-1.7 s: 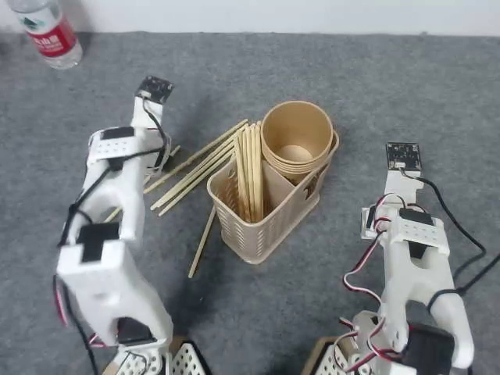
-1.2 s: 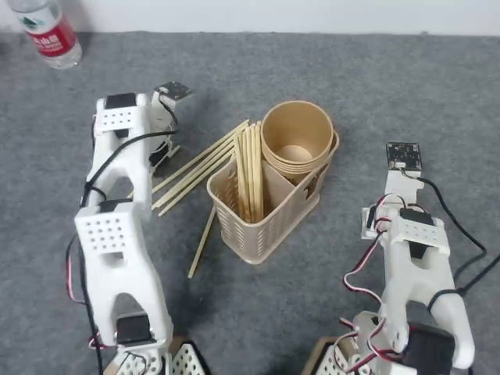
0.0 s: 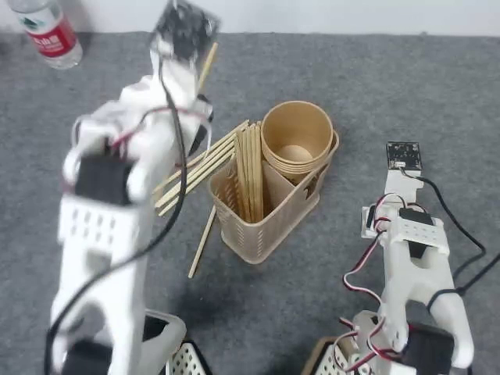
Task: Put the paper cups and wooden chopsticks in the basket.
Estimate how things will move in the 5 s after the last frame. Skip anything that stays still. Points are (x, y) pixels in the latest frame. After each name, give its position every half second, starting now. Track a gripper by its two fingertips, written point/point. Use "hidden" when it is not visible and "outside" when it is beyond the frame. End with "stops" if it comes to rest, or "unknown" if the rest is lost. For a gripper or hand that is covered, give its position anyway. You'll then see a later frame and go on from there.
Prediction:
wooden chopstick: (190, 113) (211, 130) (237, 145) (260, 167) (265, 172) stops
wooden chopstick: (209, 224) (209, 224) (209, 224) (209, 224) (209, 224) (209, 224) (209, 224) (209, 224) (209, 224) (208, 224) (189, 196)
left gripper: (192, 98)/(199, 100) (202, 110)/(211, 110) (224, 123)/(233, 122) (212, 131)/(238, 134) (178, 169)/(205, 172) (177, 206)/(201, 211) (182, 224)/(204, 230) (186, 238)/(207, 245) (189, 243)/(207, 249) (192, 247)/(204, 252) (179, 224)/(186, 225)

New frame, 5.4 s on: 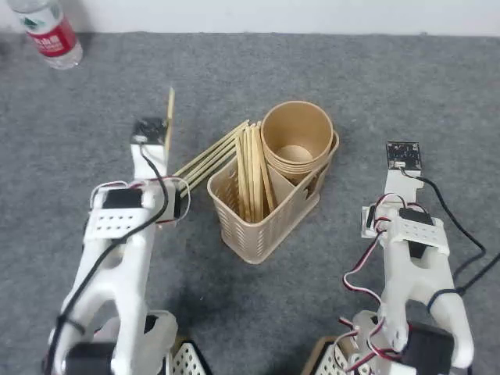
wooden chopstick: (166, 159) (180, 98) (216, 121) (243, 133) (246, 158) (248, 176) stops
wooden chopstick: (198, 158) (198, 158) (198, 158) (198, 158) (198, 158) (198, 158) (198, 158) (197, 157) (195, 156) (183, 152) (174, 124)
left gripper: (159, 191)/(166, 192) (195, 166)/(204, 165) (228, 174)/(237, 173) (240, 171)/(250, 172) (202, 168)/(220, 169) (145, 165)/(171, 163) (125, 169)/(151, 171) (148, 174)/(167, 184) (157, 171)/(170, 181) (158, 170)/(164, 176) (153, 158)/(159, 163)

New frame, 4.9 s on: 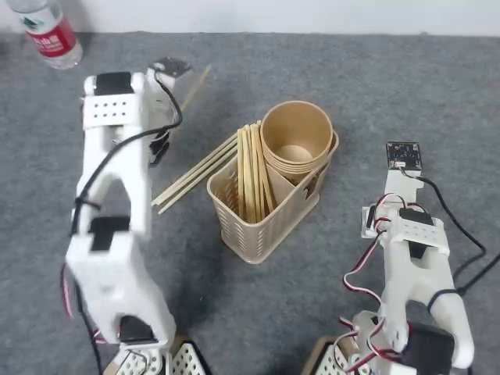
wooden chopstick: (172, 125) (184, 122) (196, 118) (230, 139) (236, 157) (237, 178) stops
wooden chopstick: (201, 167) (201, 167) (201, 167) (201, 167) (201, 167) (201, 167) (201, 167) (201, 167) (201, 167) (200, 166) (195, 146)
left gripper: (148, 159)/(154, 163) (172, 158)/(179, 160) (196, 157)/(205, 156) (232, 169)/(241, 168) (233, 169)/(246, 172) (209, 164)/(225, 165) (127, 150)/(153, 149) (130, 159)/(149, 169) (155, 174)/(169, 186) (168, 183)/(176, 191) (168, 171)/(173, 176)

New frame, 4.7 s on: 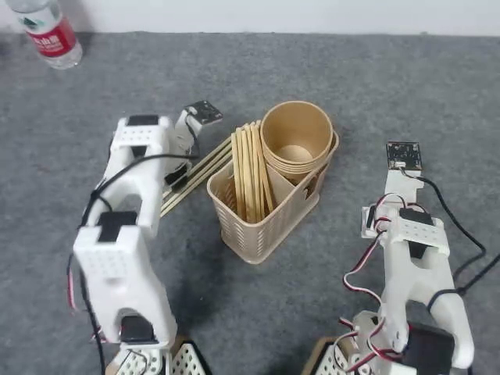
wooden chopstick: (200, 166) (192, 133) (184, 101) (167, 91) (179, 115) (227, 145) (241, 170) (257, 173) stops
left gripper: (170, 185)/(175, 191) (166, 162)/(172, 167) (163, 139)/(170, 143) (159, 130)/(167, 131) (184, 147)/(194, 145) (228, 162)/(243, 163) (204, 163)/(227, 164) (147, 160)/(171, 157) (141, 176)/(162, 181) (159, 183)/(173, 193) (165, 187)/(179, 196)

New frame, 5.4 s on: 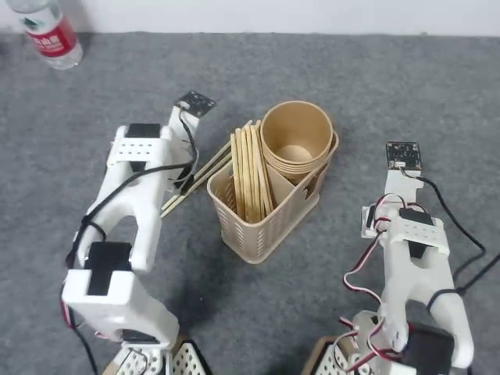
wooden chopstick: (265, 172) (265, 172) (265, 172) (265, 172) (265, 172) (265, 172) (252, 165) (236, 156) (231, 152) (260, 168) (260, 168)
wooden chopstick: (248, 176) (248, 176) (248, 176) (248, 176) (248, 176) (248, 176) (237, 169) (223, 160) (218, 157) (245, 172) (245, 172)
wooden chopstick: (237, 178) (237, 178) (237, 178) (237, 178) (237, 178) (237, 178) (227, 171) (215, 163) (212, 160) (239, 175) (239, 175)
wooden chopstick: (257, 173) (257, 173) (257, 173) (257, 173) (257, 173) (257, 173) (245, 166) (230, 158) (225, 155) (253, 170) (253, 170)
wooden chopstick: (207, 166) (205, 165) (195, 156) (199, 146) (216, 138) (234, 130) (225, 144) (209, 163) (203, 181) (233, 193) (233, 193)
beige plastic basket: (272, 195) (272, 195) (272, 195) (272, 195) (272, 195) (272, 195) (265, 188) (257, 179) (254, 175) (269, 186) (269, 186)
stack of brown paper cups: (297, 142) (297, 142) (297, 142) (297, 142) (297, 142) (297, 142) (280, 133) (258, 121) (251, 115) (287, 130) (287, 130)
left gripper: (170, 185)/(184, 195) (173, 182)/(186, 191) (174, 177)/(180, 182) (185, 170)/(192, 174) (209, 166)/(217, 168) (233, 162)/(242, 162) (216, 156)/(230, 155) (188, 150)/(209, 148) (174, 145)/(200, 142) (197, 139)/(224, 140) (165, 142)/(193, 145)

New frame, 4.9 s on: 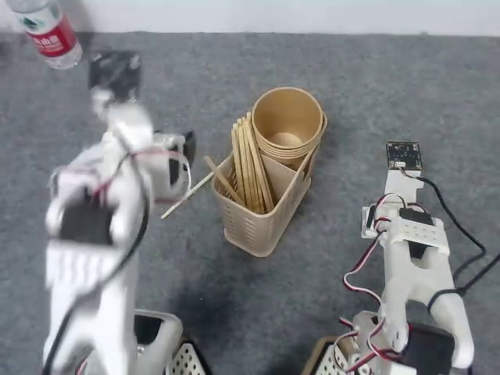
wooden chopstick: (209, 177) (209, 177) (209, 175) (208, 168) (187, 156) (183, 154) (186, 155) (188, 145) (183, 118) (178, 90) (173, 90)
left gripper: (162, 131)/(192, 131) (179, 187)/(197, 198) (186, 194)/(200, 204) (181, 185)/(190, 190) (146, 143)/(162, 146) (170, 153)/(190, 157) (180, 154)/(196, 158) (182, 146)/(193, 150) (173, 128)/(182, 131) (164, 109)/(172, 112) (166, 102)/(173, 105)

